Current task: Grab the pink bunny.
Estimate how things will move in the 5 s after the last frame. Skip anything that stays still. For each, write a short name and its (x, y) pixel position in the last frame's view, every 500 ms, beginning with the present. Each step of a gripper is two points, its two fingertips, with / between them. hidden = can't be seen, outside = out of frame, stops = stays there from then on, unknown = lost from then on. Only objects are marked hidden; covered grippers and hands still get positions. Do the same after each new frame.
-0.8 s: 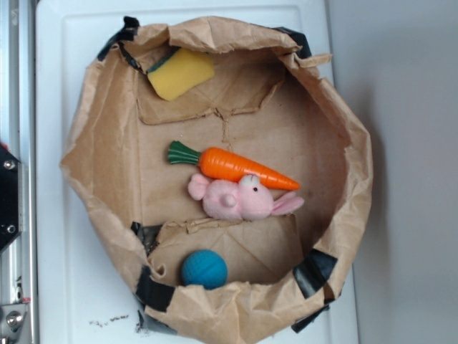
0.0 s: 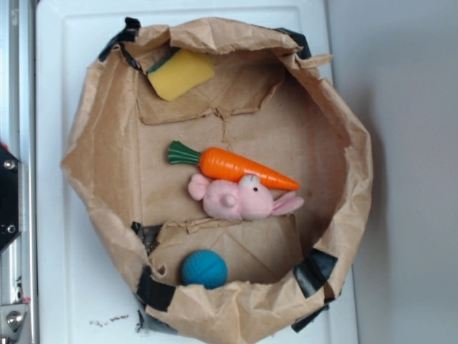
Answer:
pink plush bunny: (242, 199) (242, 199) (242, 199) (242, 199) (242, 199) (242, 199) hidden hidden hidden (155, 173) (123, 173)
orange toy carrot: (231, 166) (231, 166) (231, 166) (231, 166) (231, 166) (231, 166) hidden hidden hidden (179, 140) (180, 150)
robot's right gripper: outside outside (15, 223)/outside (135, 194)/(144, 302) (165, 191)/(178, 287) (168, 192)/(178, 285) (235, 182)/(269, 254) (234, 196)/(264, 258) (239, 194)/(263, 239) (165, 186)/(190, 226) (129, 169)/(160, 218)

